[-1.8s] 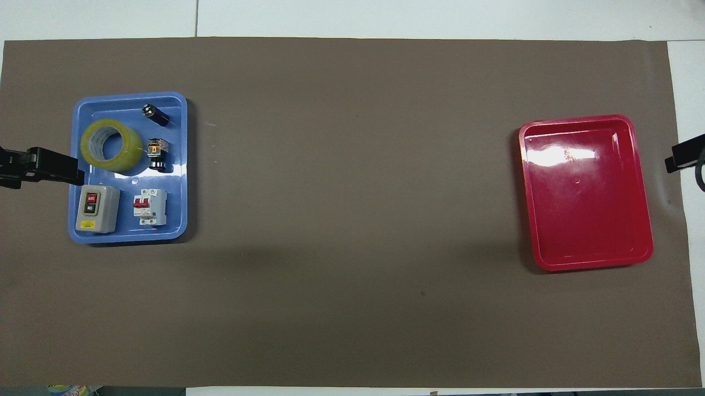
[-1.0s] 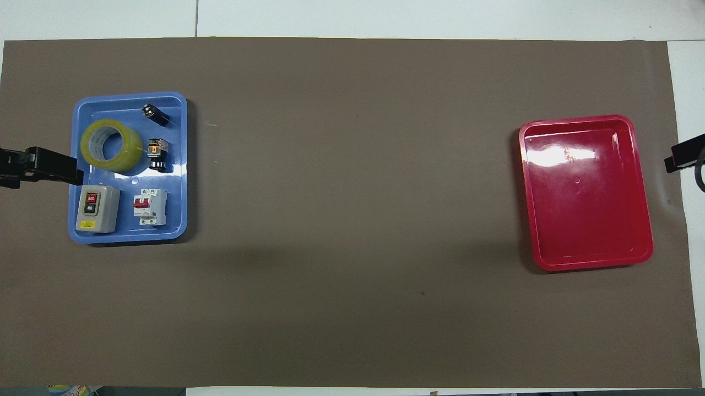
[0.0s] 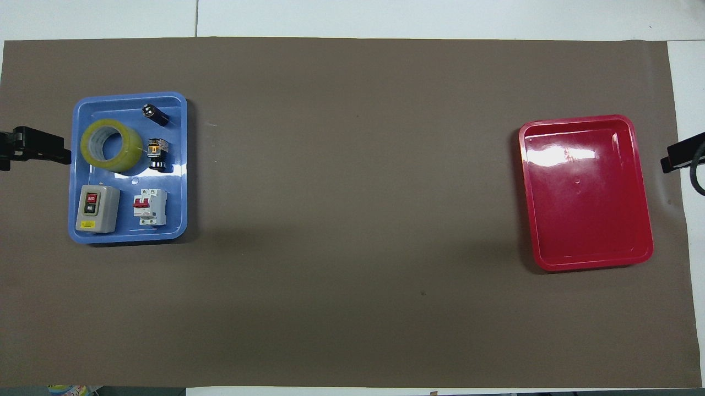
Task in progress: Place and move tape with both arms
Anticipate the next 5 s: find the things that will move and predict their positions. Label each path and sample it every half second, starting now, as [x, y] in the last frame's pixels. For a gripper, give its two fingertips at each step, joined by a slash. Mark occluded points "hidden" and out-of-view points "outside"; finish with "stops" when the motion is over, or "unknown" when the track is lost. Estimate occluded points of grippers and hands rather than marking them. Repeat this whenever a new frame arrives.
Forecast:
yellow tape roll: [111, 145] [111, 145] [111, 145] [111, 145] [116, 150] [105, 149] [196, 156] [305, 186] [352, 197] [352, 194] [349, 191]
robot's left gripper: [59, 154]/[2, 162] [74, 133]/[28, 143] [94, 134]/[53, 145] [111, 148]/[74, 160] [107, 157]/[90, 163] [86, 152]/[77, 155] [175, 157]/[165, 159] [291, 186]/[282, 188] [340, 197]/[331, 198] [330, 170]/[292, 179] [247, 166]/[202, 175]
robot's right gripper: outside/[668, 163] outside/[667, 163] outside/[669, 164] outside/[667, 164] outside/[667, 164] outside/[665, 164] outside/[665, 164] outside/[665, 164] outside/[663, 167] outside/[658, 164] [541, 140]/[485, 142]

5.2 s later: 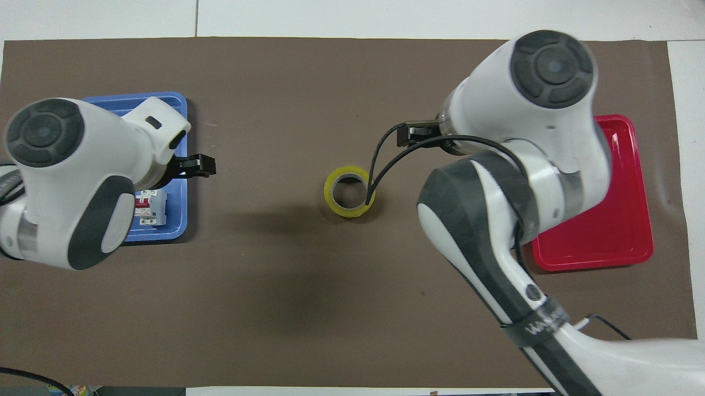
yellow tape roll: [349, 191] [349, 191] [349, 192] [362, 198] [481, 170] [572, 178] [582, 193] stops
robot's left gripper: [202, 168]/[154, 174] [90, 166]/[34, 173] [68, 164]/[9, 172] [74, 173]/[15, 180] stops
robot's right gripper: [459, 143]/[409, 143] [397, 170]/[357, 170] [394, 193]/[357, 195] [385, 197]/[376, 198] [490, 160]/[480, 162] [615, 170]/[605, 173] [606, 186]/[597, 188] [639, 171]/[605, 181] [693, 138]/[634, 149] outside/[666, 174] outside/[676, 178]

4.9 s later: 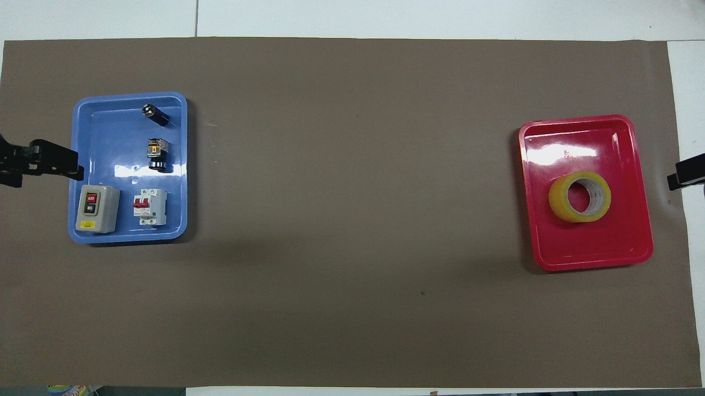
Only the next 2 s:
robot's right gripper: outside/[674, 180] outside/[677, 180] outside/[661, 182] stops

